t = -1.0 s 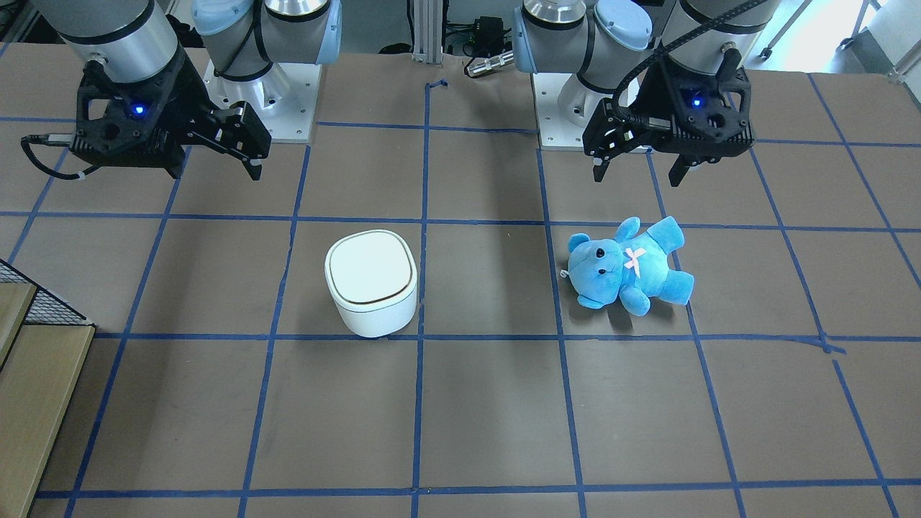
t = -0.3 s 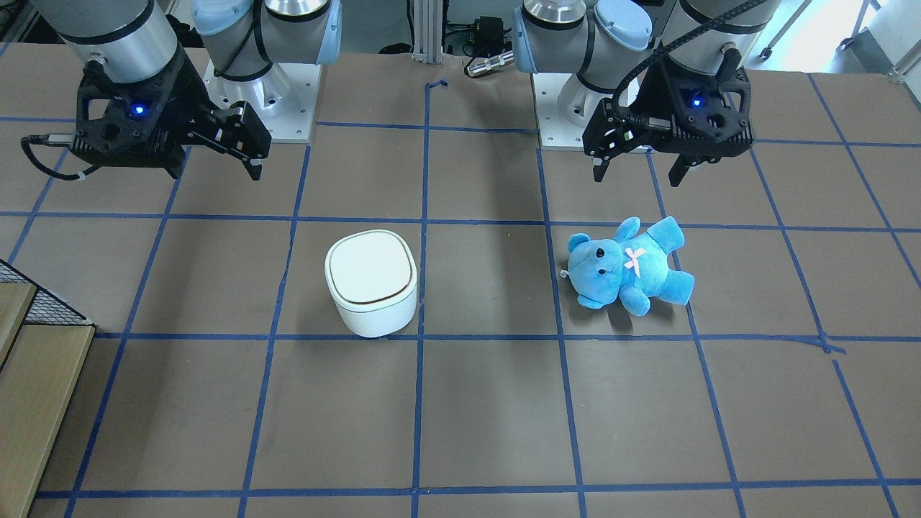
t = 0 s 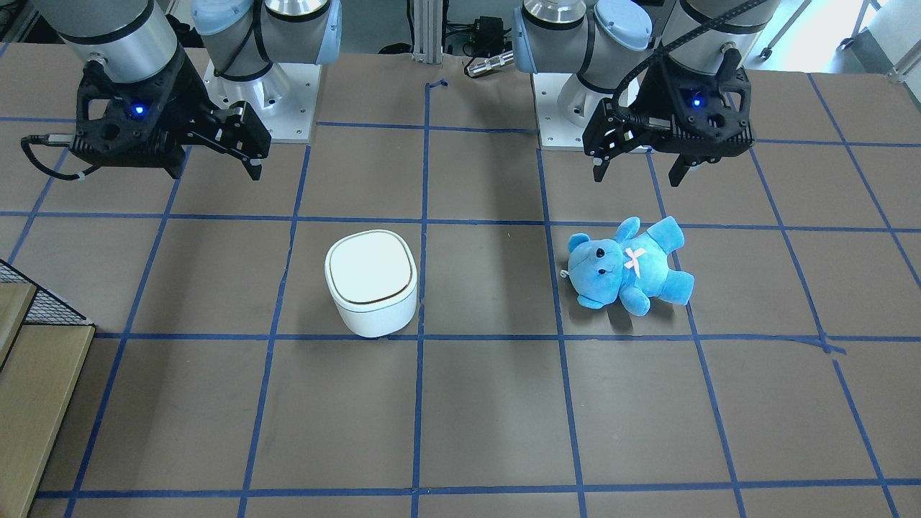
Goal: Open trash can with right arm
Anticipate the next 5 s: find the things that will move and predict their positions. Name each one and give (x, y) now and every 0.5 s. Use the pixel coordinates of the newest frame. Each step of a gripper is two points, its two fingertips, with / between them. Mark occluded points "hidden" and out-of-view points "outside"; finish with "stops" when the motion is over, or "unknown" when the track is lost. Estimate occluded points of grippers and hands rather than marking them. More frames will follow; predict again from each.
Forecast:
robot's right gripper: (274, 178)/(206, 176) (273, 178)/(205, 176) (298, 183)/(239, 181) (351, 197)/(350, 197) (364, 234)/(364, 234) (364, 256)/(364, 256) (367, 273)/(367, 273) (368, 268)/(368, 268) (366, 262)/(366, 262) (360, 239)/(359, 239) (346, 219)/(340, 219)

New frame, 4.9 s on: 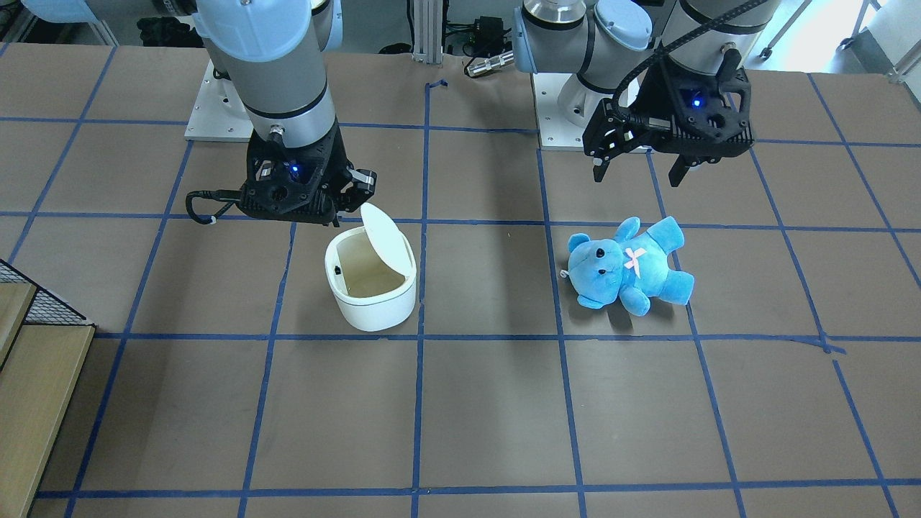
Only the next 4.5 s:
robot's right gripper: (349, 221)/(346, 221) (336, 209)/(285, 207) (279, 203)/(204, 209) (239, 198)/(163, 208) (225, 194)/(152, 200) (222, 193)/(148, 197) (222, 192)/(149, 197) (232, 189)/(160, 188) (252, 187)/(179, 186) (253, 187)/(181, 186)

